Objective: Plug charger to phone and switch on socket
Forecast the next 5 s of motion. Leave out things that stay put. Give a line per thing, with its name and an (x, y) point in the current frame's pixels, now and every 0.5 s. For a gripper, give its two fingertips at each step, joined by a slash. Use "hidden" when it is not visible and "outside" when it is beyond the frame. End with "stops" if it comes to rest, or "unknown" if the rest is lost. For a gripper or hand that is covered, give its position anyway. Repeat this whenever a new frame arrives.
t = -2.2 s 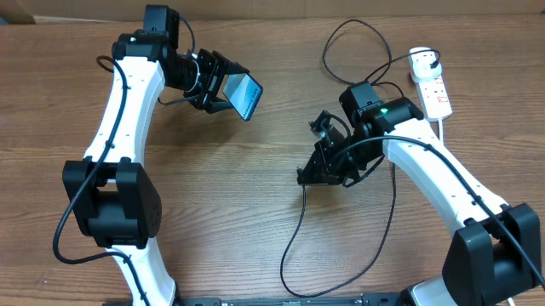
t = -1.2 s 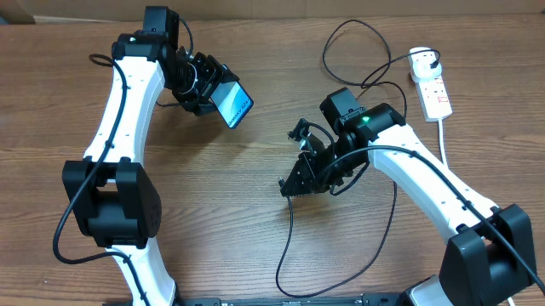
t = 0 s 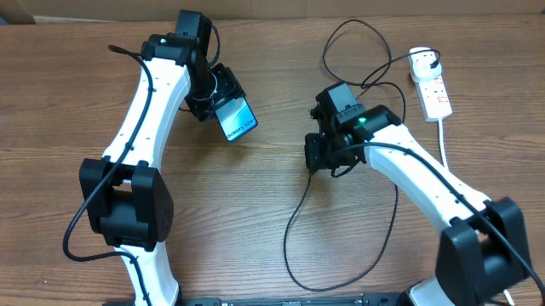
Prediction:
Galaxy phone with blue screen: (232, 111) (238, 116) (241, 117) (241, 118) (242, 120) (241, 117) (244, 114) (254, 113) (261, 111) stops
plug of black charger cable: (312, 165) (310, 156) (316, 153) (322, 155) (328, 157) stops
robot's left gripper: (219, 113)/(239, 98) (224, 116)/(246, 102) (227, 117)/(249, 104) (227, 118)/(249, 106) (228, 119)/(251, 108) (228, 114)/(251, 103) (231, 115)/(254, 101) (244, 120)/(259, 99) (255, 123)/(265, 99) stops
robot's right gripper: (311, 161)/(311, 161) (311, 155)/(311, 155) (317, 149)/(318, 149) (312, 157)/(328, 160) (306, 157)/(344, 164) (291, 133)/(327, 142) (292, 123)/(318, 136) (280, 104)/(300, 122) (275, 107)/(290, 120) (278, 107)/(288, 115) (279, 106)/(287, 112)

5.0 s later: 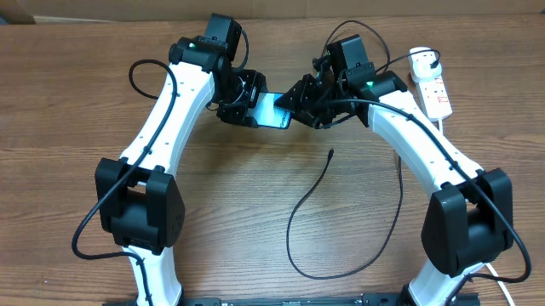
Galaxy phone with blue screen: (264, 110) (265, 110) (265, 109) (264, 107) (266, 108) (280, 102) (294, 97) (284, 94) (275, 90) (267, 86) (262, 81)
robot's left gripper: (258, 122)/(264, 97) (258, 123)/(264, 98) (259, 121)/(265, 96) (260, 120)/(266, 97) (254, 122)/(263, 93) (223, 111)/(250, 79) (178, 100)/(221, 72) (154, 155)/(202, 131) (183, 160)/(211, 130) (251, 106)/(262, 79) (258, 106)/(264, 76)
robot's right gripper: (279, 106)/(287, 112) (281, 110)/(286, 113) (279, 111)/(283, 114) (282, 114)/(283, 114) (283, 114)/(283, 114) (289, 112)/(289, 112) (304, 102)/(304, 102) (303, 102)/(303, 102) (294, 97)/(294, 97) (284, 91)/(284, 91) (280, 79)/(280, 79)

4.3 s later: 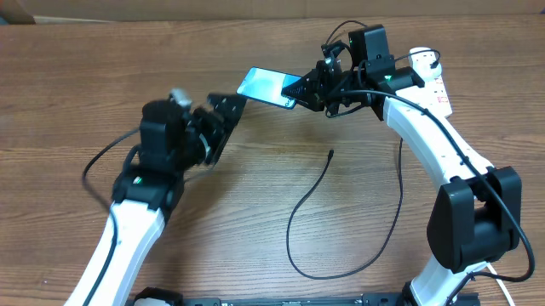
Galaxy phone with blue screen: (269, 88) (264, 83) (259, 78) (254, 78) (250, 83) (245, 87) (245, 88) (245, 90) (235, 94) (219, 100) (237, 128)
robot's left gripper: (231, 126)/(246, 96) (259, 117)/(266, 87) (250, 111)/(250, 75) (249, 96)/(246, 76) (248, 92)/(245, 79) (248, 91)/(245, 80) (248, 91)/(246, 83) (248, 90)/(248, 90) (242, 94)/(242, 93) (223, 101)/(223, 101) (235, 125)/(235, 125)
robot's right gripper: (286, 94)/(286, 94) (280, 79)/(280, 79) (279, 79)/(279, 79) (264, 87)/(264, 87) (263, 88)/(263, 88) (262, 93)/(262, 93) (262, 94)/(262, 94) (261, 92)/(263, 97) (255, 85)/(273, 117) (305, 118)/(336, 139) (323, 126)/(360, 140)

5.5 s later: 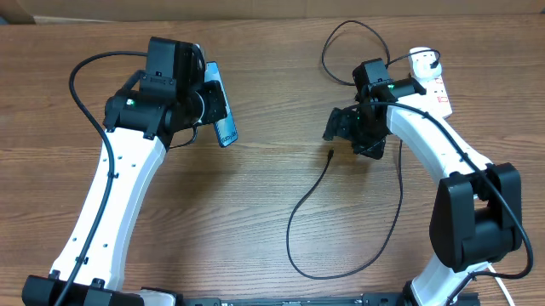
Galaxy phone with blue screen: (220, 105) (243, 105) (263, 107) (267, 110) (267, 111) (267, 111) (261, 106) (255, 99) (257, 98) (264, 101) (267, 99)
plug of black charger cable: (330, 155) (330, 155) (330, 155) (330, 155) (330, 155) (329, 155) (325, 162) (310, 168) (296, 167) (286, 164) (279, 156)
robot's left gripper: (218, 103)/(219, 103) (249, 102)/(249, 102) (267, 107)/(267, 107) (269, 109)/(269, 109) (269, 109)/(269, 109) (269, 109)/(269, 109) (268, 106)/(268, 106) (251, 94)/(251, 94) (255, 94)/(255, 94) (269, 99)/(269, 99) (269, 96)/(269, 96)
robot's right gripper: (327, 138)/(358, 151) (330, 155)/(346, 163) (325, 155)/(338, 162) (326, 157)/(335, 162) (329, 158)/(334, 161) (330, 160)/(330, 160) (322, 168)/(322, 168) (308, 177)/(308, 177) (290, 186)/(290, 186) (287, 180)/(287, 180) (281, 164)/(281, 164)

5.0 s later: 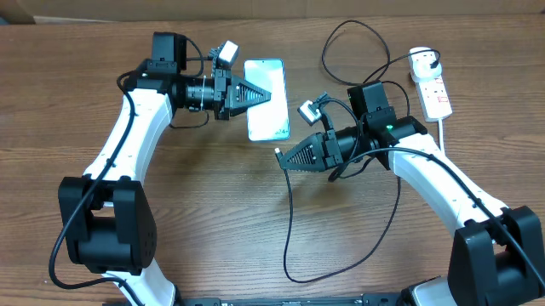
Galaxy phone with blue screen: (267, 99) (267, 95) (267, 91) (267, 90) (267, 90) (268, 89) (271, 90) (270, 89) (269, 88) (267, 87) (263, 85)
plug of black charger cable: (279, 156) (277, 148) (276, 142) (275, 139) (275, 139) (275, 138) (275, 137) (274, 136) (273, 135) (273, 133) (270, 131)
robot's left gripper: (269, 96)/(269, 96) (269, 90)/(269, 90) (269, 87)/(269, 87) (269, 87)/(269, 87) (269, 87)/(269, 87) (271, 87)/(271, 87) (273, 88)/(273, 88) (272, 87)/(273, 87) (272, 87)/(272, 87) (271, 86)/(271, 86) (266, 84)/(266, 84)
robot's right gripper: (281, 164)/(281, 164) (278, 154)/(278, 154) (278, 151)/(278, 151) (277, 147)/(277, 147) (277, 147)/(277, 147) (276, 146)/(276, 146) (276, 146)/(276, 146) (276, 145)/(276, 145) (275, 142)/(275, 142) (275, 141)/(275, 141) (274, 135)/(274, 135)

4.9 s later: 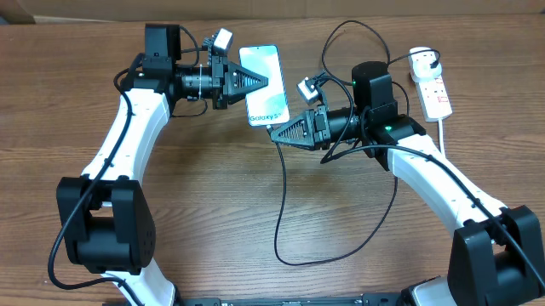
Galaxy phone with blue screen: (264, 85) (260, 83) (257, 81) (246, 92) (229, 111) (232, 123) (239, 126) (240, 127) (240, 127) (243, 121) (246, 115)
plug of black charger cable: (271, 131) (267, 130) (263, 129) (286, 135) (327, 147) (340, 165) (341, 165) (343, 165) (344, 163) (342, 162) (339, 162)
robot's left gripper: (267, 84)/(267, 84) (266, 84)/(266, 84) (264, 80)/(264, 80) (236, 71)/(236, 71) (231, 111)/(231, 111) (235, 124)/(235, 124) (240, 127)/(240, 127) (240, 127)/(240, 127) (240, 127)/(240, 127) (240, 127)/(240, 127) (235, 127)/(235, 127)
robot's right gripper: (274, 136)/(274, 136) (263, 139)/(263, 139) (261, 136)/(261, 136) (285, 133)/(285, 133) (330, 145)/(330, 145) (341, 161)/(346, 164) (342, 165)/(348, 169) (340, 165)/(346, 170) (344, 163)/(348, 167) stops

